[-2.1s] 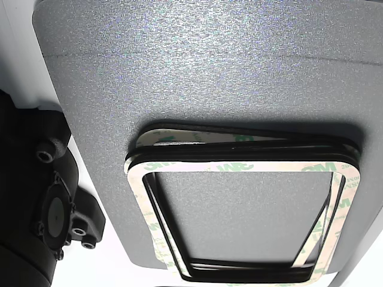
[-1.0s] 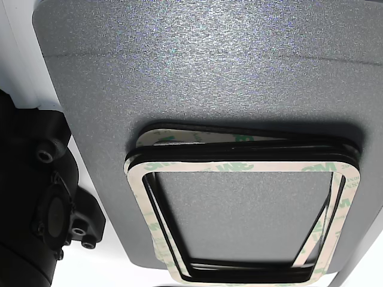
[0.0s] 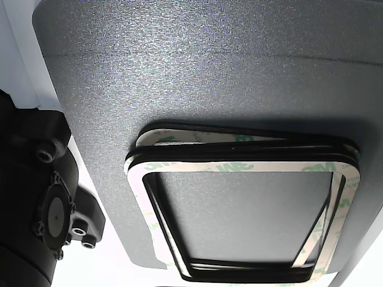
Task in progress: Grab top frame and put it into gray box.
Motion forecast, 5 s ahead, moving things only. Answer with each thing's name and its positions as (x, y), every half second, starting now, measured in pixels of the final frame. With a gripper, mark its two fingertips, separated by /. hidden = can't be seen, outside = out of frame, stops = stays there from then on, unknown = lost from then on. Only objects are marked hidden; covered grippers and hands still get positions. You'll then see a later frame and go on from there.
rectangular frame with adhesive backing: (244, 222) (244, 222) (244, 222) (244, 222) (244, 222) (244, 222) (244, 222) (244, 222) (261, 246) (283, 275) hidden
black robot gripper: outside outside outside (303, 248)/(359, 253) (318, 232)/(367, 235) (324, 221)/(361, 222) (326, 215)/(359, 216) (328, 209)/(356, 209) outside outside outside

